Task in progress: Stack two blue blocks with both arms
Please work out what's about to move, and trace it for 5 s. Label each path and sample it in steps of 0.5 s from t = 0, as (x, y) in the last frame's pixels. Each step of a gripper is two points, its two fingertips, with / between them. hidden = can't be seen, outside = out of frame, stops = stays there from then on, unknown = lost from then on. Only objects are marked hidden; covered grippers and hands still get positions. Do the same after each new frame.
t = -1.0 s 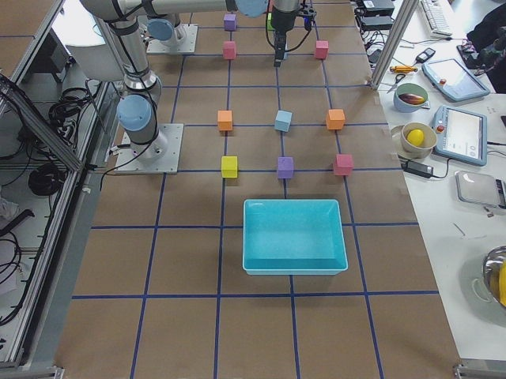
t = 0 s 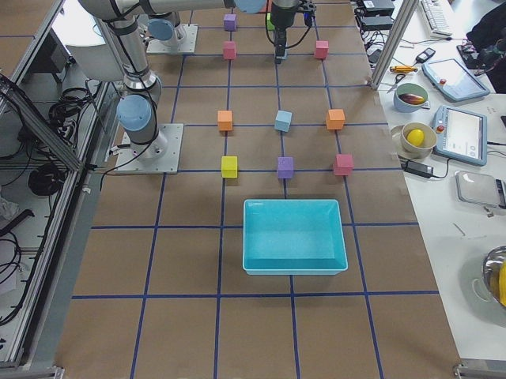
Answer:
light blue block: (283, 121) (283, 121) (283, 121) (283, 121) (283, 121) (286, 119) (297, 114) (302, 102) (305, 87) (306, 80) (305, 82)
robot's left gripper: outside outside/(285, 5) (285, 18)/(287, 29) (284, 32)/(285, 42) (285, 39)/(286, 50) (282, 44)/(283, 54) (284, 45)/(284, 52) (283, 40)/(284, 46) (283, 35)/(283, 41) (288, 33)/(288, 39) (293, 30)/(294, 37)
robot's right gripper: (278, 48)/(278, 63) (278, 51)/(281, 66) (296, 77)/(296, 92) (296, 100)/(291, 114) (287, 111)/(282, 125) (286, 117)/(283, 125) (302, 107)/(299, 115) (311, 87)/(311, 96) (309, 77)/(310, 85) (304, 76)/(305, 84) (302, 74)/(305, 86)

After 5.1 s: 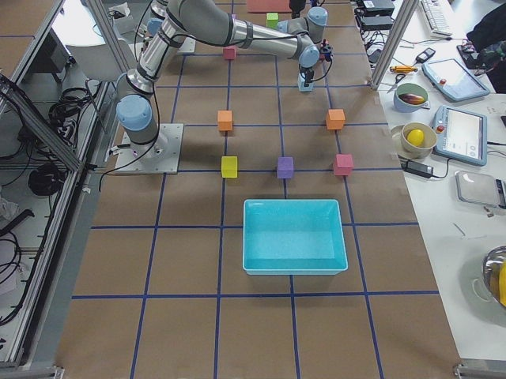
light blue block: hidden hidden (307, 47) (309, 60) (308, 66) (307, 70) stops
robot's left gripper: (294, 29)/(295, 36) (299, 28)/(300, 34) (307, 42)/(309, 48) (310, 56)/(313, 62) (308, 63)/(311, 69) (308, 65)/(311, 71) (307, 67)/(311, 74) (306, 60)/(313, 70) (305, 24)/(310, 34) outside outside
robot's right gripper: (303, 73)/(306, 86) (313, 67)/(315, 80) (312, 58)/(313, 74) (289, 58)/(288, 73) (284, 61)/(282, 77) (282, 57)/(280, 73) (281, 55)/(279, 71) (274, 54)/(272, 70) stops

